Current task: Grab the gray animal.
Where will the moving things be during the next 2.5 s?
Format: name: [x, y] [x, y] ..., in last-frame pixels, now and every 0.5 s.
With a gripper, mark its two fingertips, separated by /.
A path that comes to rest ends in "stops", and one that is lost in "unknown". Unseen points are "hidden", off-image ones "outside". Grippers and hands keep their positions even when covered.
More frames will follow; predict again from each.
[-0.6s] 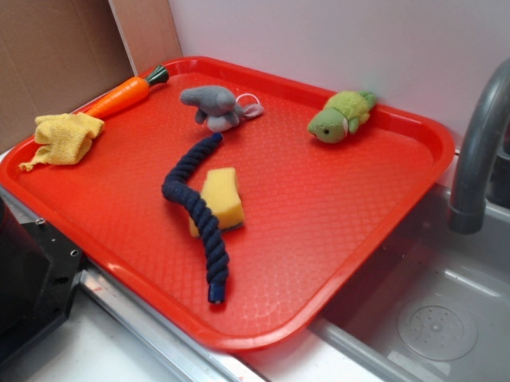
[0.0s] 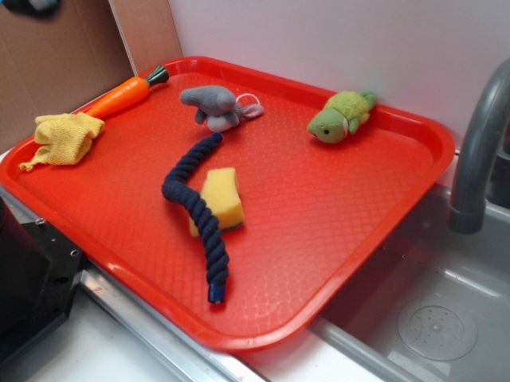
gray plush animal: [217, 107] [217, 107] [217, 107] [197, 101] [125, 68] [65, 21]
robot's right gripper: outside/[42, 19] [85, 53]/[142, 41] [186, 79]/[236, 66] [213, 125]/[250, 124] [141, 85]/[170, 90] [82, 31]/[105, 42]

